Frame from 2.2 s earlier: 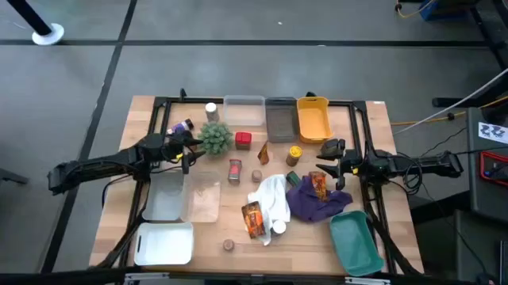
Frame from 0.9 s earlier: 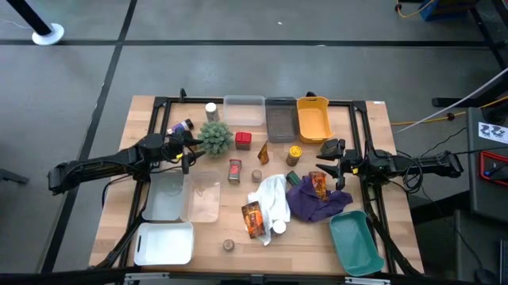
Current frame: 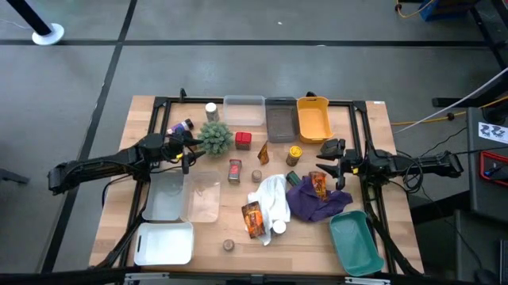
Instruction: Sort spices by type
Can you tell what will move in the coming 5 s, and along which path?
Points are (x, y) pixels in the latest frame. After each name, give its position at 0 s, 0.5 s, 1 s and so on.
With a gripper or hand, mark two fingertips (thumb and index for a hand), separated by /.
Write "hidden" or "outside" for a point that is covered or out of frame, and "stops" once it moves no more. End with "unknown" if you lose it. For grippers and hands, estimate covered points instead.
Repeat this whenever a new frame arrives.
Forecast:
spice jar with yellow cap: (294, 156) (294, 156) (294, 156) (294, 156) (294, 156) (294, 156) (294, 156) (293, 156) (292, 154) (288, 144) (288, 125)
robot's right gripper: (315, 165)/(316, 157) (321, 149)/(324, 139) (329, 148)/(335, 133) (318, 151)/(323, 136) (303, 162)/(308, 148) (299, 160)/(304, 146) (294, 160)/(299, 147) (289, 161)/(293, 149) (289, 162)/(292, 152) (283, 149)/(285, 137) (286, 119)/(290, 108)

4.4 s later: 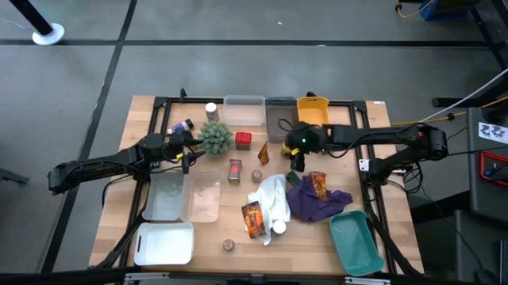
spice jar with yellow cap: (288, 147) (288, 129) (288, 110) (287, 112) stops
hand on the right: outside outside (316, 283)/(323, 276) (315, 279)/(323, 272) (313, 275)/(322, 267) (314, 274)/(325, 266) outside outside outside outside outside
robot's right gripper: (284, 153)/(286, 143) (284, 124)/(288, 113) (284, 116)/(289, 107) (280, 119)/(285, 111) (283, 119)/(289, 108) (289, 117)/(296, 105) (306, 123)/(314, 111) (307, 140)/(315, 128) (316, 160)/(318, 144) (333, 153)/(336, 137) (335, 154)/(335, 139)

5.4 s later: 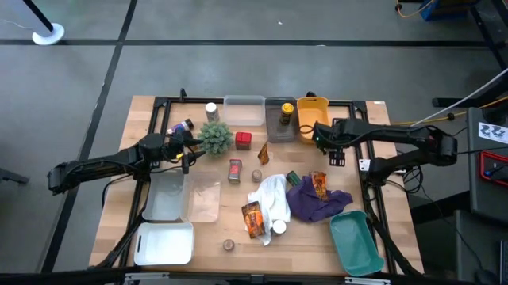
black spice tin: (329, 146) (329, 146) (329, 146) (328, 146) (324, 139) (316, 114) (317, 109) (316, 111) stops
robot's left gripper: (204, 143)/(206, 152) (204, 143)/(206, 152) (204, 143)/(206, 152) (204, 143)/(206, 152) (204, 143)/(206, 152) (204, 143)/(206, 152) (204, 143)/(206, 152) (204, 143)/(206, 152) (204, 143)/(206, 152) (203, 139)/(206, 148) (187, 123)/(193, 131)
robot's right gripper: (334, 151)/(335, 137) (333, 150)/(335, 136) (330, 156)/(332, 143) (329, 155)/(330, 150) (325, 143)/(326, 137) (320, 115)/(322, 109) (318, 113)/(320, 108) (316, 114)/(318, 109) (316, 114)/(317, 109) stops

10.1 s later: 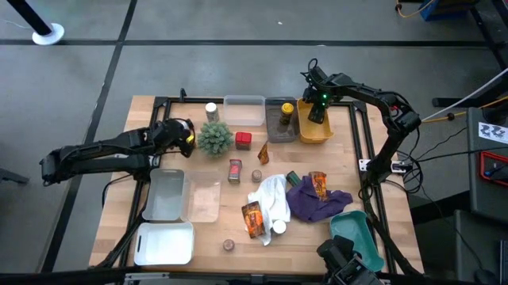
orange spice jar with black cap: (190, 142) hidden hidden hidden (187, 148) (187, 148) (187, 148) (187, 149) (187, 149) (187, 145) (204, 128)
robot's left gripper: (182, 131)/(191, 138) (186, 135)/(192, 139) (188, 132)/(193, 137) (189, 127)/(195, 133) (189, 128)/(195, 133) (181, 134)/(188, 138) (182, 134)/(189, 138) (181, 138)/(191, 143) (183, 142)/(192, 147) (185, 139)/(191, 143) (190, 119)/(197, 122)
robot's right gripper: (315, 114)/(319, 105) (315, 114)/(319, 105) (315, 114)/(319, 105) (315, 114)/(319, 105) (315, 114)/(319, 105) (315, 114)/(319, 105) (315, 112)/(318, 103) (315, 106)/(319, 97) (316, 103)/(320, 93) (317, 98)/(321, 89) (302, 105)/(304, 96)

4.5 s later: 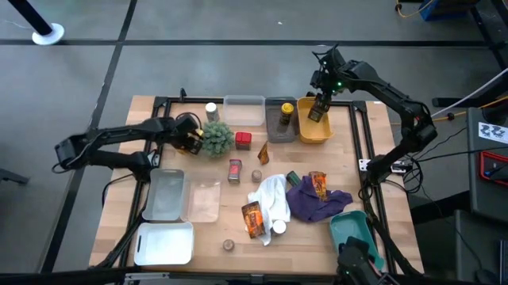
orange spice jar with black cap: (187, 145) (204, 128) (220, 111) (232, 102) (237, 104) (241, 106) (239, 105) (235, 103) stops
hand on the right: outside outside outside (279, 282)/(287, 277) (271, 280)/(279, 274) (263, 277)/(271, 271) (264, 275)/(272, 268) (267, 272)/(275, 265) stops
robot's left gripper: (185, 139)/(191, 143) (190, 119)/(197, 122) (217, 100)/(222, 106) (238, 99)/(243, 106) (243, 101)/(248, 108) (243, 102)/(247, 108) (241, 101)/(246, 108) (233, 96)/(238, 101) (233, 100)/(238, 105) stops
robot's right gripper: (317, 98)/(321, 89) (302, 105)/(304, 96) (274, 97)/(275, 87) (253, 97)/(256, 87) (248, 97)/(253, 88) (246, 101)/(249, 92) (245, 102)/(248, 92) (248, 95)/(253, 85) stops

